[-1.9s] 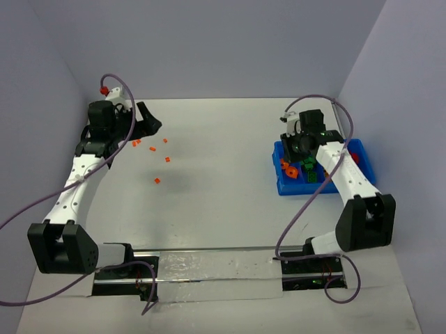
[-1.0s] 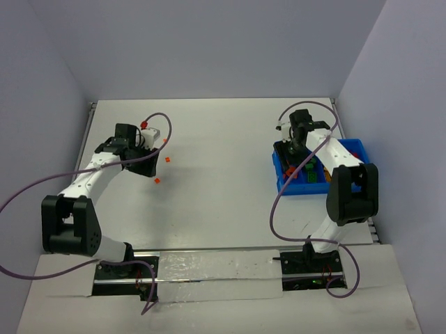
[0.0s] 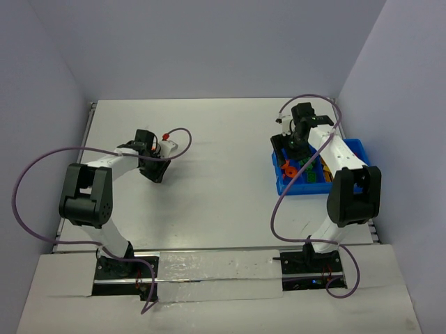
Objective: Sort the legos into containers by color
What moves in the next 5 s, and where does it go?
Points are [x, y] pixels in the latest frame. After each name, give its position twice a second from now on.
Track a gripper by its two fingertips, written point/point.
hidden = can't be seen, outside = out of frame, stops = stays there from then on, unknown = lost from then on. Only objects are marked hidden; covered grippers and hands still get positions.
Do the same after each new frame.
small orange square lego: hidden [173, 146] [186, 134] hidden hidden hidden hidden hidden [285, 164] stops
robot's left gripper: [156, 178]/[161, 181] [163, 173]/[165, 175] [184, 124]/[187, 123] [196, 137]/[197, 135] [202, 138]/[204, 136] [197, 147]/[208, 131] [165, 128]/[184, 122] [162, 129]/[182, 125] [162, 133]/[182, 129] [163, 146]/[180, 147] [161, 156]/[175, 155]
robot's right gripper: [278, 166]/[294, 161] [269, 147]/[288, 141] [218, 132]/[234, 126] [195, 143]/[209, 137] [198, 143]/[205, 141] [203, 142]/[204, 142] [262, 150]/[263, 150] [284, 161]/[285, 161] [281, 162]/[294, 160] [273, 157]/[291, 154] [266, 154]/[286, 151]

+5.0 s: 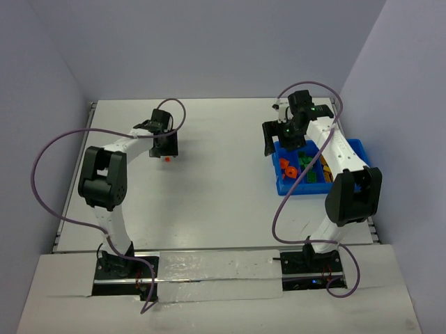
small orange square lego: [167, 159] [173, 157] [179, 155] [197, 134] [203, 137] hidden hidden hidden hidden hidden hidden
robot's left gripper: [161, 157]/[175, 156] [163, 158]/[173, 157] [170, 159]/[172, 159] [200, 125]/[201, 124] [204, 134]/[204, 132] [208, 136]/[208, 134] [208, 134]/[208, 133] [208, 135]/[208, 133] [204, 141]/[205, 125] [172, 119]/[188, 115] [146, 124]/[169, 123]
robot's right gripper: [266, 154]/[286, 151] [266, 154]/[286, 151] [259, 154]/[279, 150] [225, 150]/[241, 140] [209, 138]/[223, 125] [202, 138]/[214, 128] [204, 137]/[212, 130] [204, 137]/[208, 133] [205, 138]/[208, 136] [258, 146]/[262, 145] [282, 160]/[286, 159]

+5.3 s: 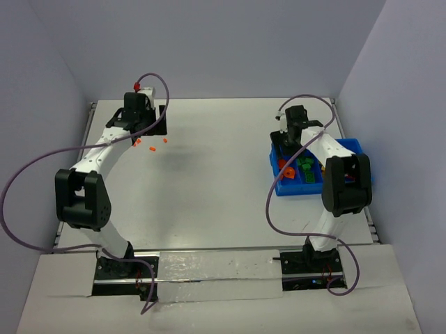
small orange oblong lego: [153, 149] [153, 149] [153, 149] hidden hidden [154, 149] [167, 141] [180, 133] hidden hidden hidden
robot's left gripper: [144, 129]/[165, 129] [135, 131]/[145, 130] [145, 140]/[158, 142] [148, 148]/[159, 151] [153, 147]/[159, 150] [152, 147]/[159, 150] [155, 151]/[158, 152] [175, 127]/[177, 125] [194, 136]/[194, 133] [201, 133]/[200, 130] [202, 135]/[202, 131]
robot's right gripper: [278, 159]/[293, 156] [274, 152]/[295, 147] [265, 145]/[286, 140] [262, 142]/[283, 138] [262, 143]/[283, 139] [261, 141]/[281, 136] [257, 141]/[278, 136] [225, 131]/[245, 124] [199, 133]/[217, 126] [195, 139]/[208, 133] [200, 134]/[202, 133]

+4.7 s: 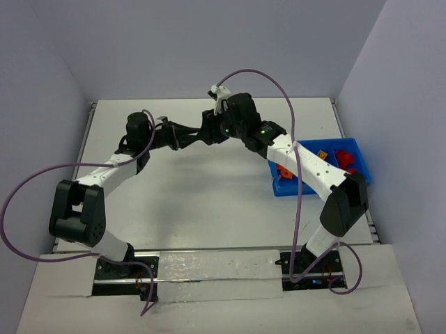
small orange oblong lego: hidden hidden hidden [134, 144] [134, 144] [134, 144] [134, 144] [134, 144] [134, 144] [134, 144] [158, 140]
robot's left gripper: [202, 134]/[202, 130] [203, 138]/[201, 129] [169, 121]/[175, 103] [134, 121]/[155, 114] [123, 132]/[143, 128] [116, 131]/[126, 129] [125, 141]/[134, 140] [129, 147]/[137, 146] [131, 145]/[136, 144] [133, 144]/[135, 144] [155, 136]/[156, 136]
robot's right gripper: [197, 136]/[205, 132] [200, 134]/[201, 133] [236, 142]/[237, 141] [285, 156]/[287, 156] [278, 161]/[289, 158] [270, 149]/[290, 144] [266, 147]/[286, 142] [266, 147]/[286, 143] [265, 146]/[285, 141] [263, 146]/[283, 141] [245, 147]/[262, 141]

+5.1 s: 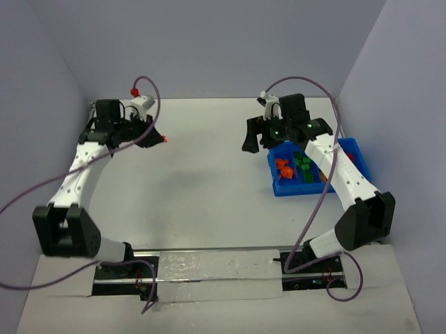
small orange oblong lego: [164, 138] [191, 149] [209, 156] [213, 158] [214, 158] hidden [266, 150] [283, 159] [282, 166] stops
robot's left gripper: [162, 138]/[164, 139] [200, 158]/[201, 159] [210, 156]/[211, 157] [211, 157]/[212, 158] [213, 156]/[214, 157] [204, 144]/[218, 160] [169, 131]/[188, 139] [159, 138]/[180, 142] [156, 133]/[172, 135] [158, 132]/[169, 137] [162, 139]/[169, 144]
robot's right gripper: [242, 148]/[259, 142] [218, 145]/[228, 144] [210, 155]/[215, 157] [211, 154]/[214, 156] [212, 154]/[214, 156] [216, 158]/[216, 159] [272, 147]/[274, 147] [285, 155]/[287, 155] [277, 156]/[292, 153] [267, 148]/[287, 144] [266, 148]/[286, 145]

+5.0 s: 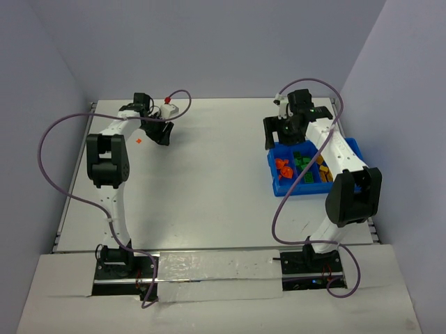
tiny orange lego: hidden hidden hidden hidden hidden [207, 153] [211, 157] [214, 159] [214, 160] [236, 149] [275, 150]
robot's left gripper: [163, 139]/[169, 144] [165, 140]/[170, 144] [168, 141]/[169, 142] [183, 141]/[184, 142] [204, 155]/[205, 157] [208, 153]/[209, 156] [212, 156]/[213, 159] [214, 158]/[214, 160] [213, 157]/[214, 159] [191, 138]/[205, 155] [165, 133]/[183, 143]
robot's right gripper: [266, 148]/[286, 145] [265, 148]/[285, 145] [263, 148]/[283, 145] [244, 150]/[261, 150] [229, 147]/[236, 153] [213, 152]/[214, 157] [212, 155]/[214, 159] [212, 155]/[213, 158] [212, 157]/[212, 158] [231, 147]/[231, 147] [277, 148]/[278, 148]

